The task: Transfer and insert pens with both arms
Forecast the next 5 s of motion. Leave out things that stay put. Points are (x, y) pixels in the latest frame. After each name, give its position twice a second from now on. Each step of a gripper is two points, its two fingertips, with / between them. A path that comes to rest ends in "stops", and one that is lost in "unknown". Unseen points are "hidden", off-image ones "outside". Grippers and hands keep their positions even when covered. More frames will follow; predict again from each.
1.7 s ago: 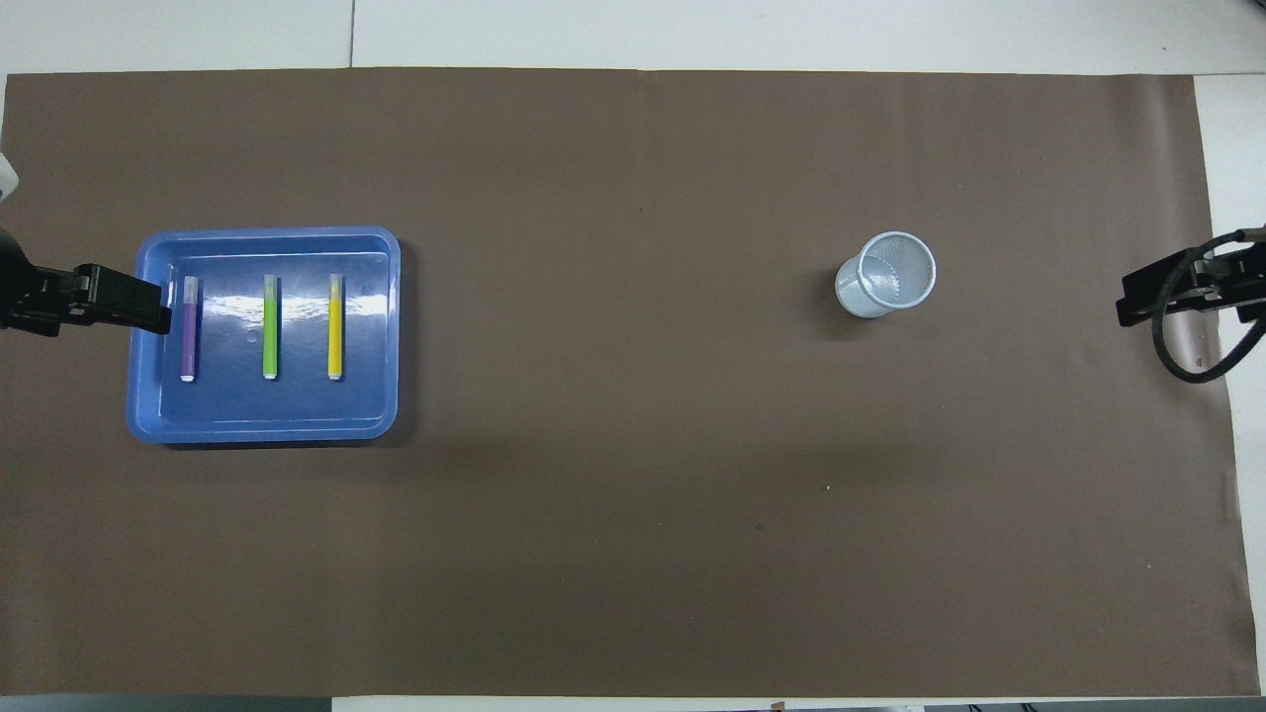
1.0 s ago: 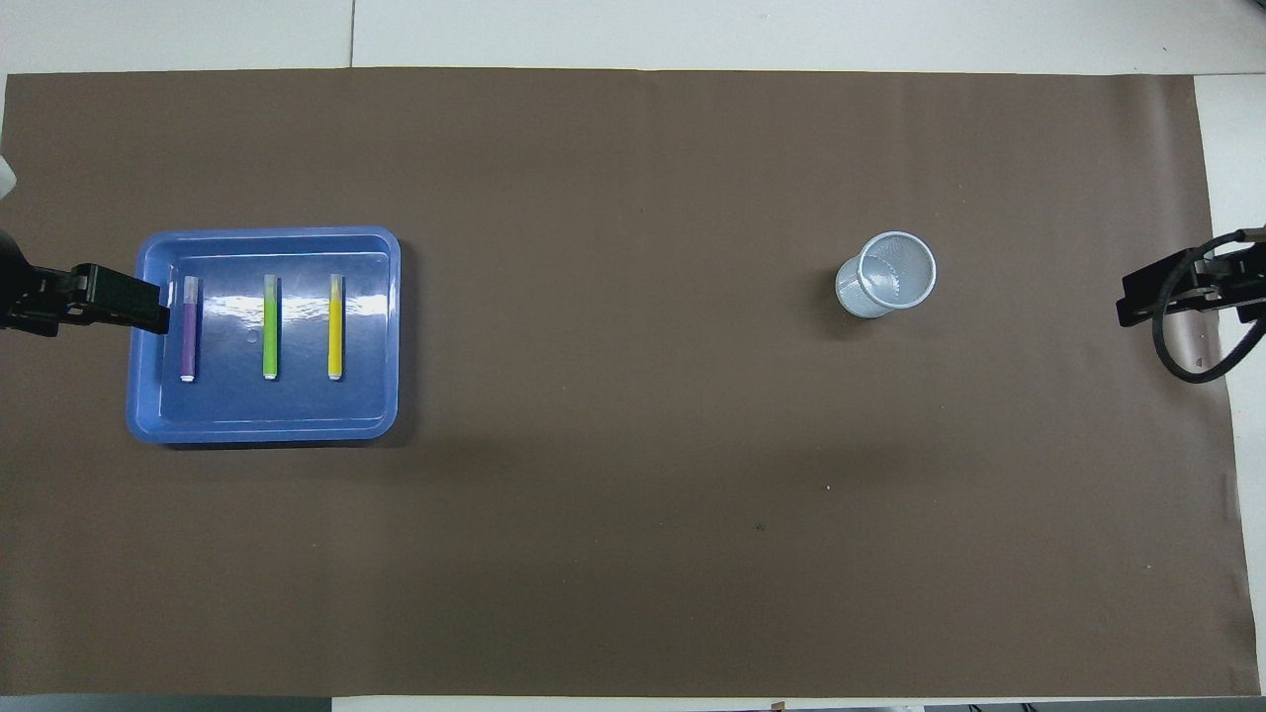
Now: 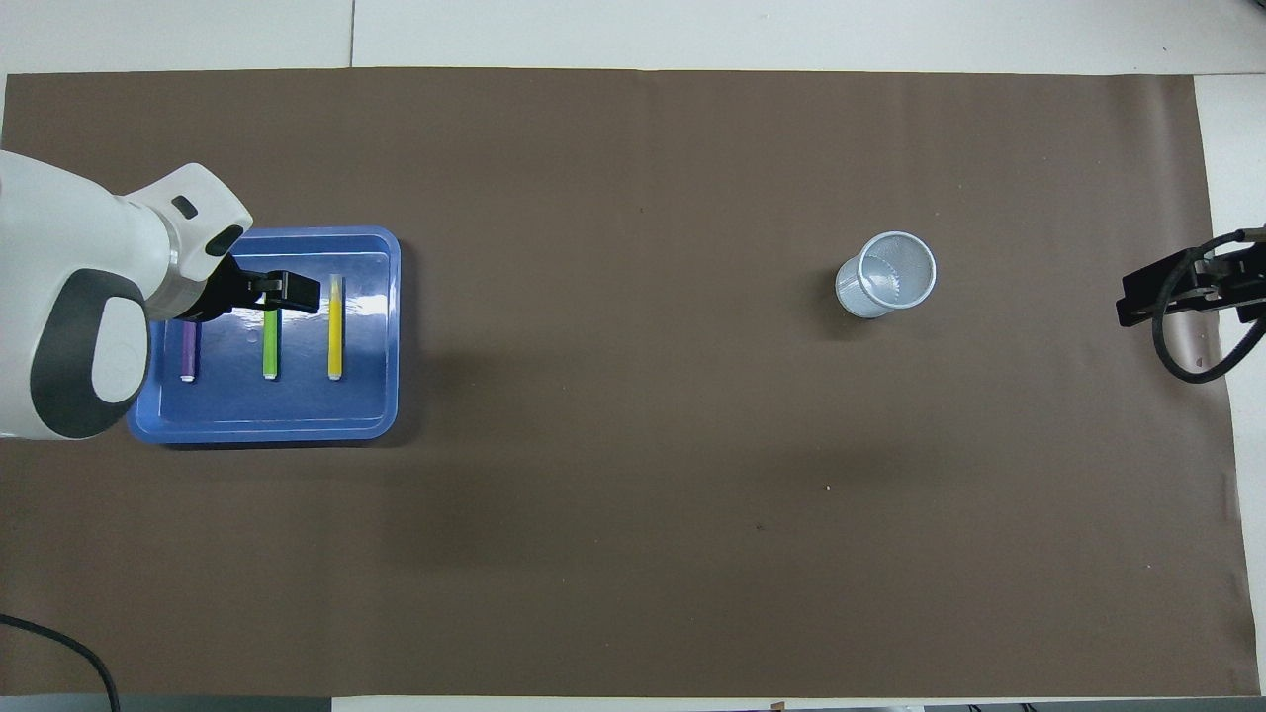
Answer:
yellow pen: (336, 328) (336, 328) (336, 328) (326, 324) (319, 320) (354, 313) (489, 292) (609, 288) (705, 290) (717, 294) (727, 295)
robot's left gripper: (310, 301)/(230, 301) (345, 297)/(277, 298) (355, 307)/(296, 308) (335, 311)/(323, 311) (319, 301)/(306, 303) (353, 290)/(340, 297) (484, 273)/(476, 286) (624, 266)/(621, 282) (687, 276)/(685, 293) (704, 283)/(701, 300) (702, 275)/(699, 292)
robot's right gripper: (1239, 310)/(1126, 313) (1239, 310)/(1126, 313) (1239, 310)/(1126, 313) (1237, 310)/(1125, 314) (1194, 286)/(1084, 296) (1067, 293)/(984, 287) (937, 308)/(892, 267) (798, 322)/(761, 268) (773, 330)/(740, 276) (766, 325)/(738, 274) (751, 315)/(737, 290)

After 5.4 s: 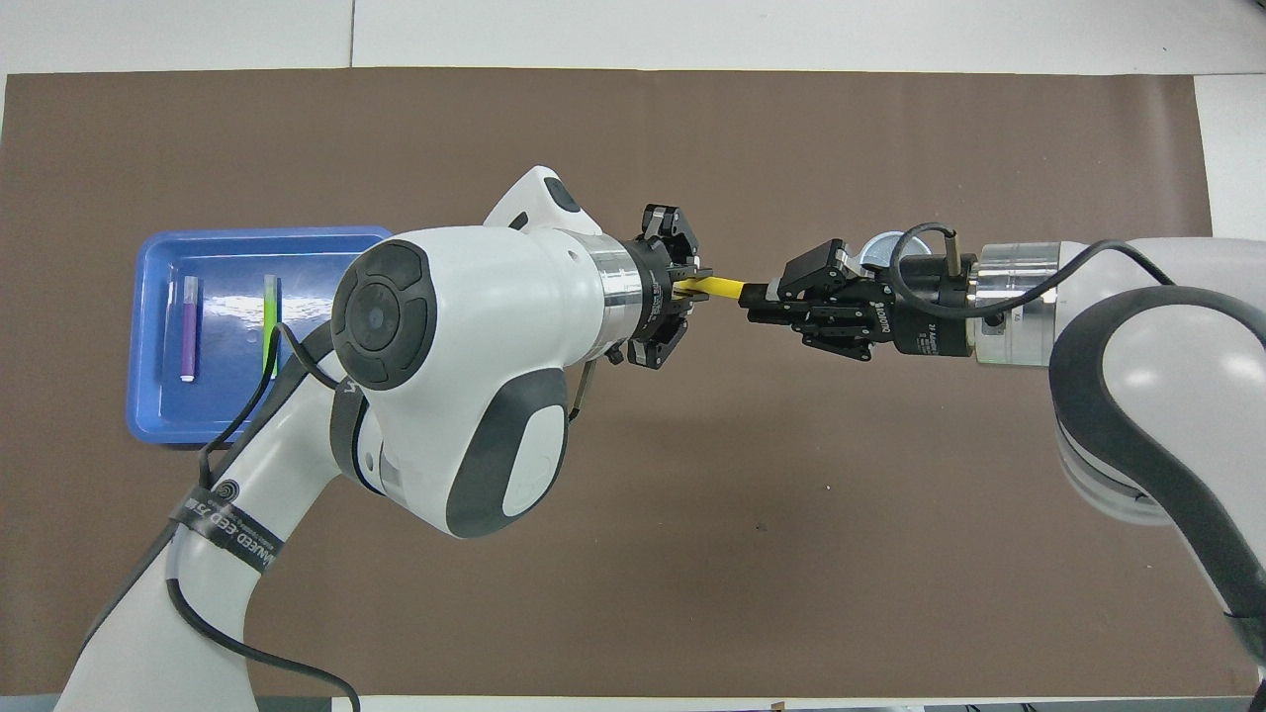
yellow pen: (730, 289) (735, 287) (803, 298) (920, 286) (928, 274) (910, 286) (895, 282) (882, 279) hidden hidden hidden
green pen: (271, 326) (271, 326) (271, 326) hidden hidden (271, 326) (271, 326) (271, 326) (268, 326) (278, 317) (354, 300)
robot's left gripper: (702, 271)/(700, 288) (710, 266)/(701, 311) (689, 255)/(651, 336) (557, 243)/(497, 293) (415, 267)/(343, 281) (309, 296)/(239, 293) (301, 315)/(235, 313) (305, 323)/(245, 322) (272, 327)/(257, 326) (272, 315)/(260, 317) (362, 287)/(351, 296)
robot's right gripper: (747, 310)/(740, 299) (747, 307)/(741, 295) (841, 312)/(827, 308) (968, 290)/(951, 295) (958, 269)/(942, 275) (947, 278)/(919, 289) (962, 252)/(887, 280) (862, 262)/(800, 258) (765, 272)/(710, 234) (700, 274)/(649, 224) (686, 280)/(636, 227)

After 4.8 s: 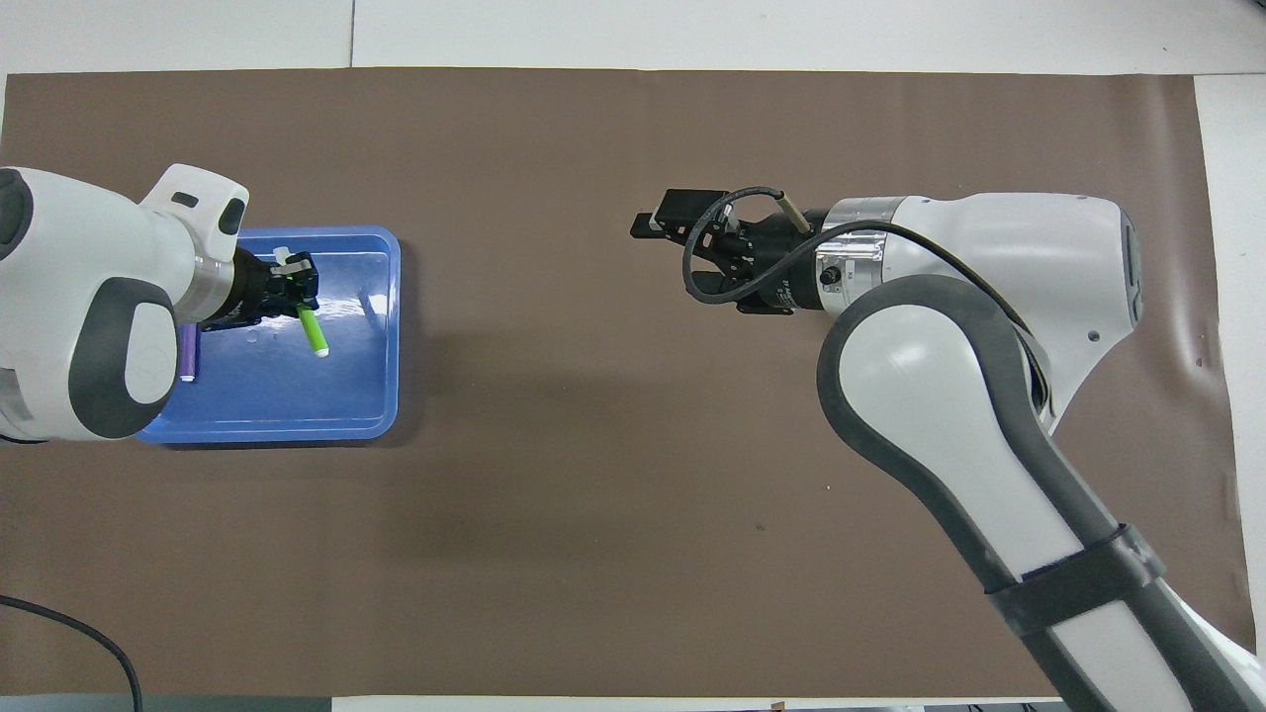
green pen: (303, 305) (438, 294) (559, 285) (599, 289) (610, 293) (616, 291) (617, 291) (654, 291) (814, 265) (906, 256) (909, 264)
robot's left gripper: (310, 299)/(298, 305) (452, 282)/(444, 295) (566, 267)/(561, 282) (602, 272)/(599, 287) (607, 274)/(604, 290) (608, 273)/(605, 289) (610, 273)/(606, 289) (613, 251)/(593, 309) (547, 237)/(499, 298) (405, 267)/(338, 295) (264, 296)/(190, 299)
robot's right gripper: (687, 280)/(637, 228) (667, 286)/(622, 231) (650, 312)/(605, 259) (644, 322)/(602, 276) (632, 311)/(612, 288) (644, 301)/(630, 284) (640, 298)/(631, 287) (654, 299)/(645, 290) (846, 261)/(831, 259) (941, 243)/(926, 250) (936, 262)/(922, 268)

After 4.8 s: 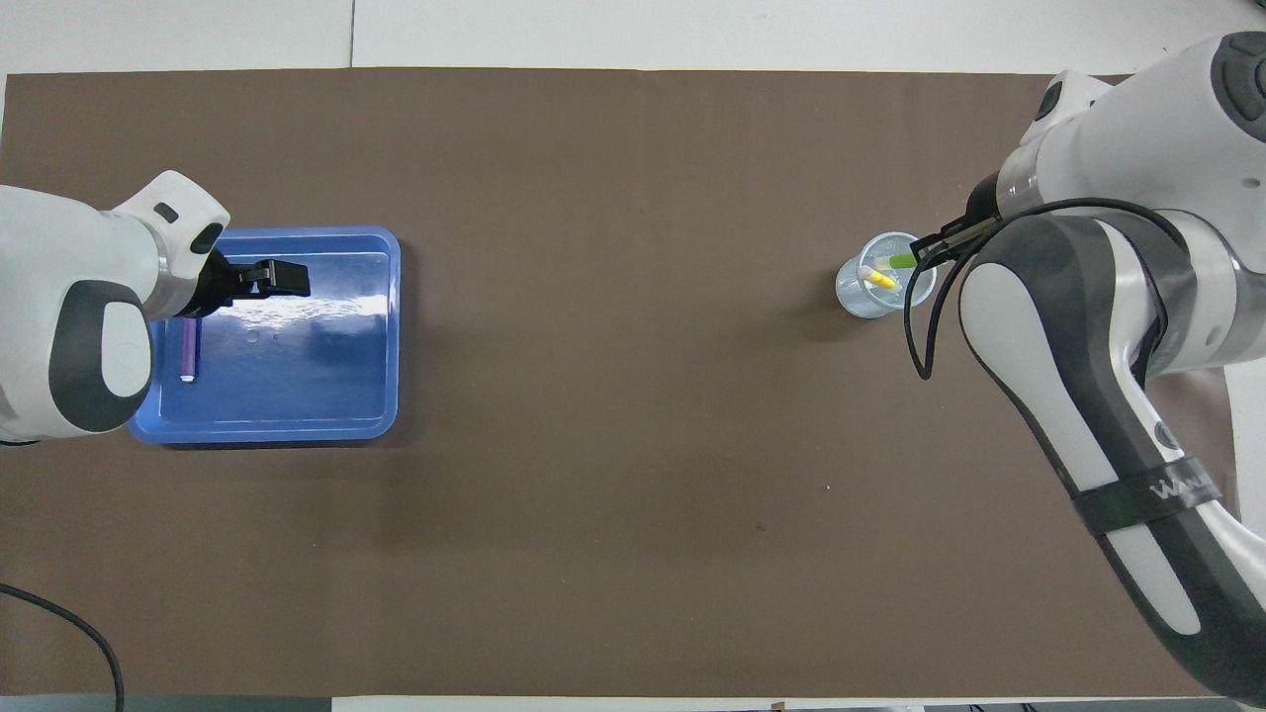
purple pen: (190, 328) (190, 328) (190, 328) (201, 328) (228, 325) (326, 315) (466, 287) (564, 263) (602, 267) (611, 269) (620, 272)
robot's left gripper: (306, 284)/(234, 295) (230, 300)/(158, 302) (227, 310)/(159, 313) (218, 318)/(186, 319) (225, 321)/(212, 323) (321, 302)/(309, 309) (480, 273)/(472, 285) (559, 247)/(554, 262) (602, 251)/(598, 266) stops
robot's right gripper: (937, 249)/(922, 255) (943, 264)/(921, 274) (908, 246)/(842, 263) (805, 258)/(754, 223) (723, 267)/(671, 220) (686, 273)/(636, 221) (671, 287)/(625, 234) (658, 310)/(615, 263) (644, 311)/(609, 273) (646, 299)/(621, 271) (638, 292)/(628, 281)

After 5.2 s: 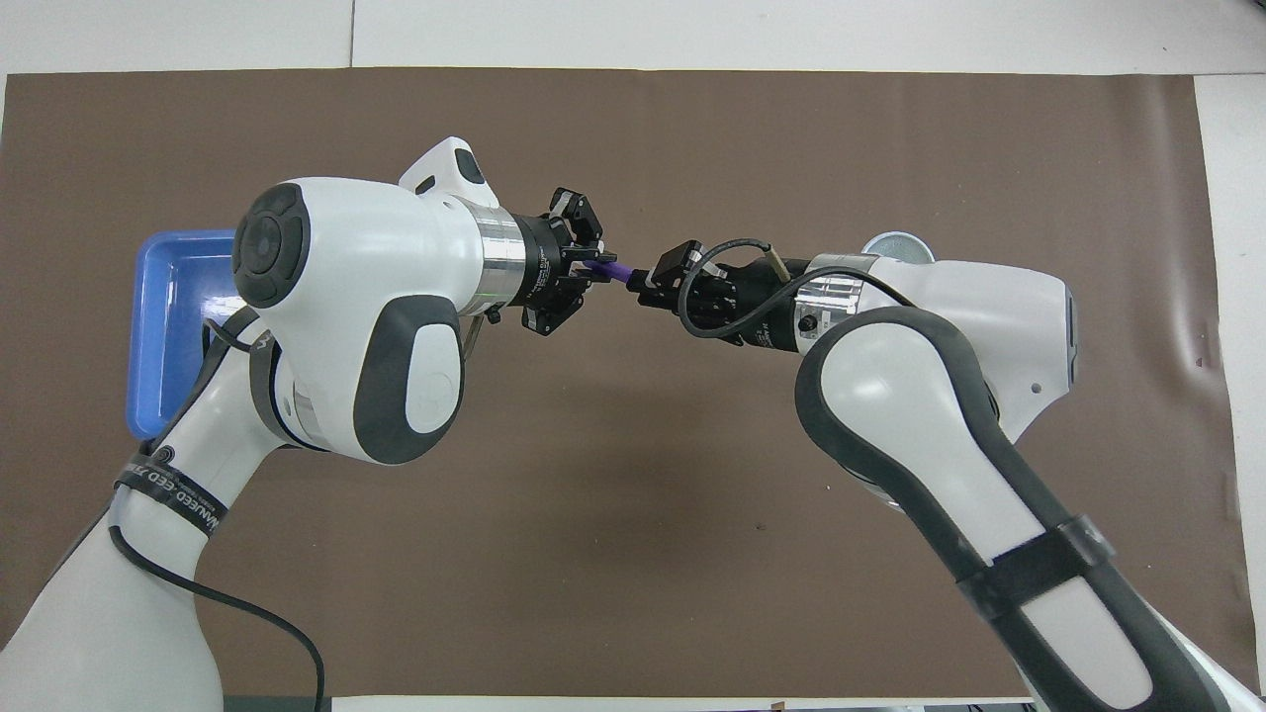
purple pen: (623, 273) (643, 271) (818, 271) (916, 277) (915, 278) (904, 289) stops
robot's left gripper: (607, 255)/(603, 270) (614, 238)/(590, 295) (538, 244)/(481, 296) (401, 262)/(334, 285) (287, 286)/(213, 294) (213, 307)/(127, 311) (140, 310)/(39, 312) (130, 333)/(25, 334) (124, 331)/(16, 329) stops
robot's right gripper: (640, 293)/(631, 282) (652, 288)/(643, 278) (871, 280)/(856, 278) (953, 272)/(937, 278) (947, 281)/(932, 287) (965, 284)/(927, 298) (1087, 256)/(996, 289) (1228, 286)/(1121, 315) (1264, 298)/(1152, 320) outside/(1168, 331) (1262, 313)/(1151, 327)

